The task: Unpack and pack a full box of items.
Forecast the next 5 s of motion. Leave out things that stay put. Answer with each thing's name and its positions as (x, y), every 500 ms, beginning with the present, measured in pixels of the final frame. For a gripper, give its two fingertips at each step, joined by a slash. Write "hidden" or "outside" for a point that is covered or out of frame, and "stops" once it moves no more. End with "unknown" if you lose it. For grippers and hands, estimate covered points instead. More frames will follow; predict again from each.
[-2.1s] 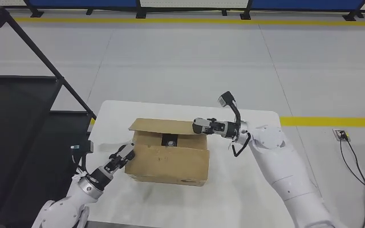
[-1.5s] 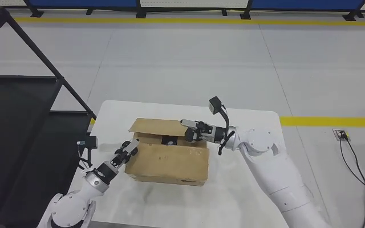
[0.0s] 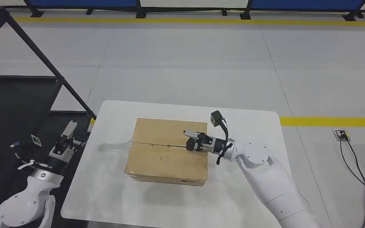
clear tape strip: (115, 146) (115, 146) (115, 146) (106, 141) (98, 135) (97, 129) (99, 123) (107, 120) (121, 118) (134, 122) (138, 126)
robot's left gripper: (82, 134)/(73, 122) (109, 159)/(108, 141) (121, 154)/(117, 133) (116, 141)/(105, 122) (104, 132)/(91, 118) (105, 129)/(93, 118) (111, 125)/(101, 118) (124, 127)/(122, 124) (138, 130)/(145, 130) (149, 133)/(162, 135) (156, 135)/(172, 140)
robot's right gripper: (185, 131)/(188, 143) (185, 131)/(188, 143) (185, 131)/(188, 143) (185, 131)/(188, 143) (185, 131)/(188, 143) (185, 131)/(188, 143) (188, 131)/(190, 143) (191, 131)/(192, 144) (194, 134)/(194, 146) (199, 138)/(197, 149) (206, 141)/(202, 151)

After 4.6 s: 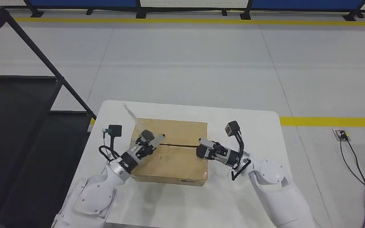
clear tape strip: (137, 123) (138, 127) (139, 131) (140, 134) (139, 132) (139, 130) (136, 129) (130, 129) (124, 128) (137, 125) (151, 121)
robot's left gripper: (150, 133)/(164, 136) (157, 136)/(174, 141) (158, 135)/(176, 141) (152, 133)/(169, 136) (161, 134)/(181, 140) (165, 133)/(187, 141) (141, 122)/(159, 130) (118, 116)/(107, 118) (120, 116)/(96, 113) (132, 111)/(98, 99) (145, 105)/(111, 93)
robot's right gripper: (200, 139)/(198, 149) (207, 142)/(202, 151) (208, 142)/(203, 152) (210, 142)/(204, 152) (213, 144)/(206, 154) (216, 145)/(208, 155) (212, 142)/(204, 151) (221, 141)/(205, 144) (219, 144)/(198, 145) (218, 143)/(195, 145) (199, 147)/(183, 148)

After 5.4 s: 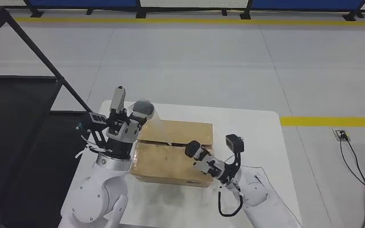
clear tape strip: (155, 120) (157, 123) (162, 123) (167, 125) (169, 124) (172, 124) (172, 122) (170, 116) (180, 119) (171, 118) (163, 123)
robot's left gripper: (148, 104)/(119, 88) (152, 109)/(126, 94) (156, 109)/(131, 94) (159, 111)/(137, 96) (161, 111)/(138, 95) (159, 113)/(138, 98) (146, 122)/(129, 107) (112, 131)/(96, 114) (86, 126)/(54, 112) (91, 125)/(57, 114) (120, 140)/(93, 123)
robot's right gripper: (196, 165)/(188, 144) (186, 169)/(188, 143) (166, 164)/(184, 140) (171, 154)/(180, 142) (171, 148)/(176, 141) (183, 141)/(184, 140) (194, 133)/(194, 132) (199, 119)/(199, 118) (192, 122)/(192, 121) (182, 117)/(183, 117) (186, 125)/(186, 125)

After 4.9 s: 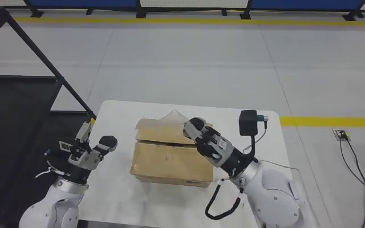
clear tape strip: (163, 121) (163, 128) (163, 128) (159, 122) (149, 116) (141, 112) (141, 120) (145, 123) (150, 126) (151, 127) (153, 126)
robot's left gripper: (113, 138)/(86, 122) (138, 143)/(114, 118) (141, 131)/(135, 123) (122, 117)/(122, 117) (115, 109)/(114, 109) (110, 100)/(110, 100) (108, 112)/(109, 112) (107, 107)/(107, 107) (116, 115)/(116, 115) (118, 116)/(118, 116) (121, 115)/(121, 115)
robot's right gripper: (184, 123)/(185, 122) (189, 129)/(189, 129) (191, 129)/(191, 129) (189, 136)/(196, 125) (198, 131)/(215, 118) (208, 124)/(207, 128) (205, 124)/(200, 135) (195, 128)/(194, 140) (193, 129)/(184, 143) (202, 126)/(196, 139) (205, 140)/(195, 148)

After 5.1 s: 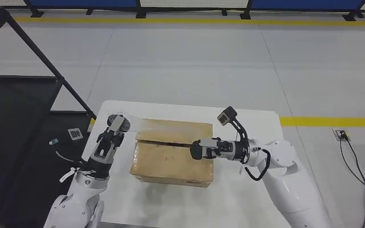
clear tape strip: (153, 126) (155, 126) (160, 128) (165, 129) (167, 130) (170, 131) (172, 132) (165, 139) (151, 129) (134, 116) (145, 112)
robot's left gripper: (122, 115)/(122, 115) (125, 115)/(125, 115) (126, 118)/(126, 118) (125, 118)/(125, 118) (126, 116)/(126, 116) (133, 123)/(133, 123) (138, 132)/(138, 132) (139, 138)/(139, 138) (127, 127)/(127, 127) (105, 104)/(105, 105) (100, 101)/(100, 101)
robot's right gripper: (201, 141)/(191, 150) (191, 124)/(182, 138) (204, 114)/(184, 123) (221, 126)/(186, 127) (231, 136)/(191, 130) (216, 135)/(192, 121) (214, 125)/(192, 114) (206, 113)/(188, 108) (207, 122)/(182, 117) (207, 130)/(187, 129) (195, 113)/(186, 131)

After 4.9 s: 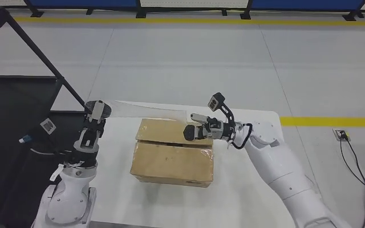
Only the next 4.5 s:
clear tape strip: (145, 112) (146, 114) (147, 116) (149, 118) (150, 118) (151, 118) (152, 122) (153, 131) (154, 139) (157, 140)
robot's left gripper: (101, 100)/(101, 100) (108, 105)/(108, 105) (109, 107)/(109, 107) (108, 107)/(108, 107) (108, 107)/(107, 107) (107, 107)/(107, 107) (110, 111)/(109, 111) (111, 125)/(111, 125) (117, 135)/(117, 135) (120, 136)/(120, 136)
robot's right gripper: (193, 115)/(184, 133) (193, 123)/(190, 123) (184, 125)/(189, 121) (187, 124)/(192, 121) (191, 121)/(194, 120) (194, 120)/(194, 120) (198, 122)/(198, 122) (193, 132)/(193, 132) (188, 132)/(188, 132) (193, 133)/(193, 133)

